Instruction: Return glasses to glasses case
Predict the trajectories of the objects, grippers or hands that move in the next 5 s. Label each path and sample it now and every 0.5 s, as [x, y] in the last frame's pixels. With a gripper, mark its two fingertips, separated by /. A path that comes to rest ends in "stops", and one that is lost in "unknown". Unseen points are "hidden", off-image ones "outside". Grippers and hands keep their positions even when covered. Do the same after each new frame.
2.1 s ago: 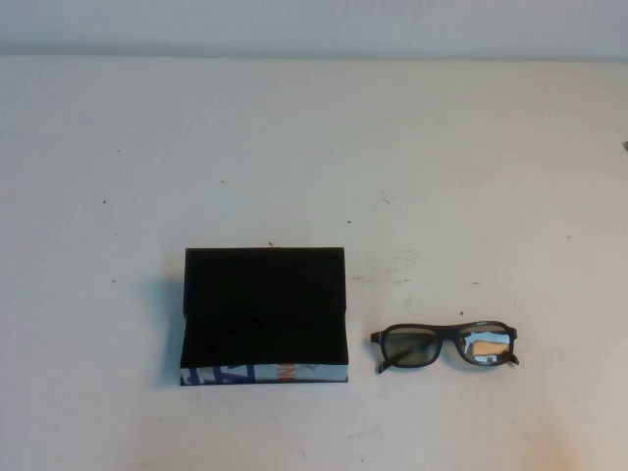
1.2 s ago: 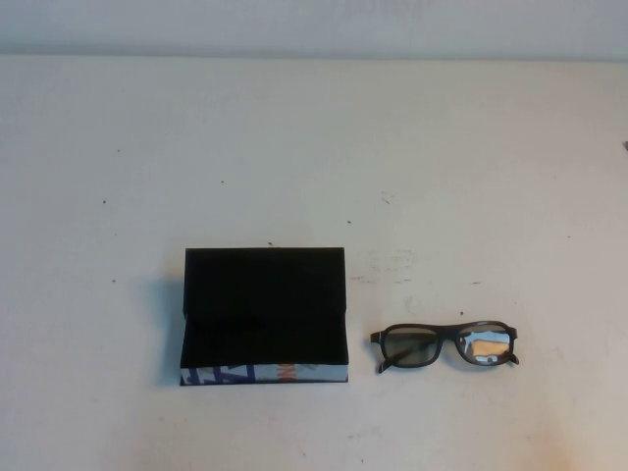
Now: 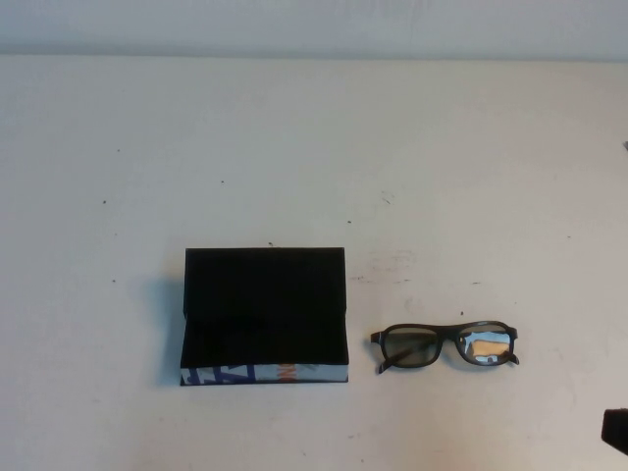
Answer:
dark-framed glasses: [444, 345] [444, 345] [444, 345] [444, 345] [445, 345] [445, 345] [446, 344] [458, 348] [401, 316] [343, 322] [289, 339]
robot's right gripper: outside [585, 388]/[585, 388] [502, 368]/[504, 360] [472, 349]/[465, 305] [454, 354]/[447, 313] [456, 355]/[448, 316] [456, 353]/[448, 319] [461, 351]/[459, 344] [438, 333]/[436, 326] [280, 325]/[278, 318] [270, 345]/[268, 339]

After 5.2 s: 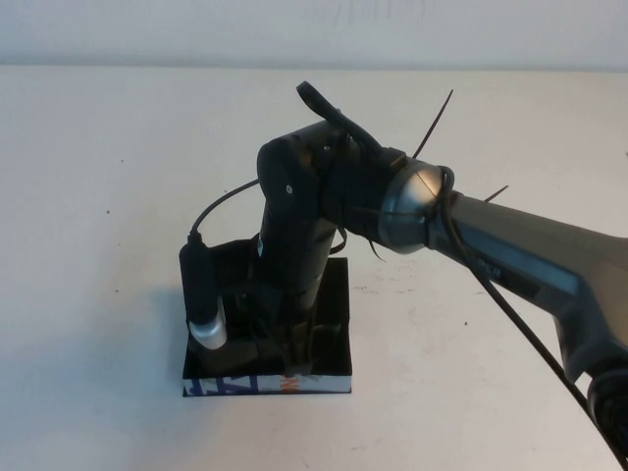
robot's left gripper: outside outside outside outside outside outside outside outside outside outside [158, 429]/[158, 429]
robot's right gripper: [269, 346]/[267, 340] [267, 353]/[266, 346] [264, 363]/[261, 338] [269, 349]/[265, 317] [272, 345]/[270, 330] [272, 338]/[272, 338] [256, 335]/[256, 335] [258, 289]/[258, 289] [269, 254]/[269, 254] [276, 240]/[276, 240] [276, 231]/[277, 231]

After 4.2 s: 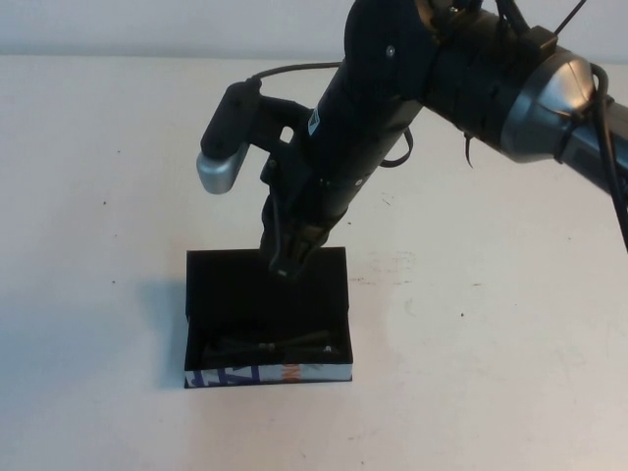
black glasses case: [268, 317] [268, 317] [268, 317] [268, 317] [268, 317] [269, 319] [270, 323] [267, 328] [263, 338] [262, 347] [262, 348]
robot's left gripper: outside [46, 398]/[46, 398] [225, 441]/[225, 441] [276, 392]/[276, 392] [281, 381]/[281, 381] [283, 385]/[283, 385] [283, 384]/[283, 384] [282, 385]/[282, 385] [282, 385]/[282, 385] [282, 376]/[282, 376] [262, 313]/[262, 313]
robot's right gripper: [271, 253]/[271, 252] [273, 234]/[274, 234] [279, 225]/[279, 224] [285, 206]/[285, 205] [279, 198]/[280, 198] [285, 227]/[285, 227] [288, 253]/[288, 253] [287, 267]/[287, 267] [250, 304]/[250, 304] [260, 350]/[260, 350] [275, 301]/[275, 301]

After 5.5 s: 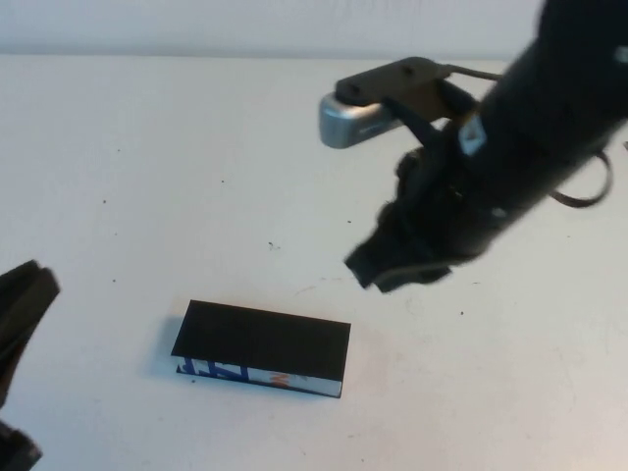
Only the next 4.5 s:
robot's left gripper: [58, 276]/[58, 276] [25, 383]/[25, 383] [25, 386]/[25, 386] [25, 386]/[25, 386] [20, 385]/[20, 385] [16, 384]/[16, 384] [16, 384]/[16, 384] outside outside outside
robot's right gripper: [377, 275]/[377, 275] [552, 370]/[552, 370] [612, 429]/[612, 429] outside outside outside stops

